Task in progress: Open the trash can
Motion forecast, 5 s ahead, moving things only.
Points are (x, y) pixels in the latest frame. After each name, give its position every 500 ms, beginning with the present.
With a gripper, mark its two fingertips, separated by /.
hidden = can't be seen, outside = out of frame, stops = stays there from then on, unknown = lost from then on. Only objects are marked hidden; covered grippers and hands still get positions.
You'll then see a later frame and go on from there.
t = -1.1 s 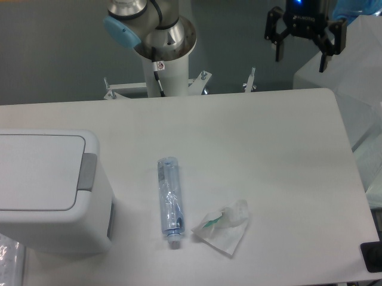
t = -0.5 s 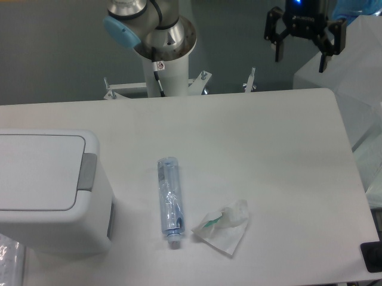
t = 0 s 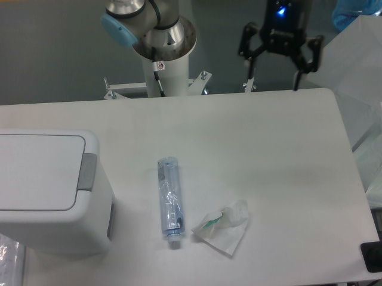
white trash can lid: (39, 172) (39, 172) (39, 172) (39, 172) (39, 172) (39, 172) (39, 172) (39, 172) (33, 166) hidden hidden
gripper: (293, 91)/(250, 81) (228, 117)/(184, 105) (184, 148)/(137, 138) (155, 165)/(109, 154) (144, 178)/(98, 166) (140, 181)/(95, 169) (137, 186)/(91, 174) (137, 187)/(92, 175) (138, 190)/(93, 178) (137, 189)/(90, 176) (176, 182)/(126, 174)

